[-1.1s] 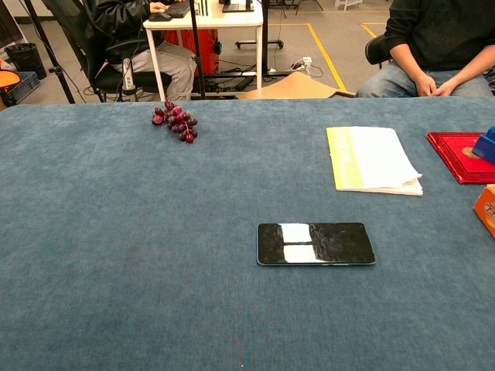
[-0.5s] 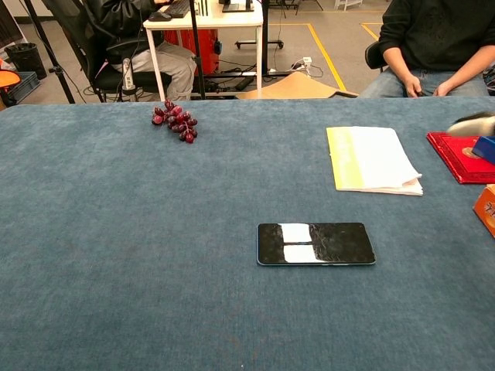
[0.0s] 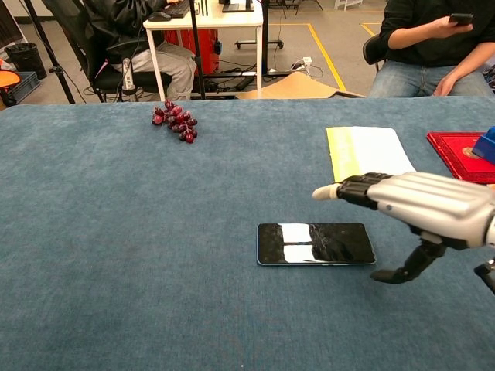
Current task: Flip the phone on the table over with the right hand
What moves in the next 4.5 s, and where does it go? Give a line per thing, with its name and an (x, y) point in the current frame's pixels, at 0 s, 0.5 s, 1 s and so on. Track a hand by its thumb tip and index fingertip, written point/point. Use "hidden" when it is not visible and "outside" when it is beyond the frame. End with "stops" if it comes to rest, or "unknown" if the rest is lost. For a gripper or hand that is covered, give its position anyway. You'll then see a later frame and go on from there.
light blue smartphone: (316, 244) (316, 244) (315, 243) (309, 237) (305, 232) (303, 242) (302, 228) (303, 209) stops
silver robot hand: (371, 275)/(313, 195) (346, 277)/(293, 209) (329, 267)/(283, 209) (321, 259)/(279, 212) (318, 250)/(279, 217) (312, 250)/(283, 232) (308, 228)/(288, 214) (312, 190)/(289, 172) (358, 160)/(323, 115) (417, 145)/(376, 64)

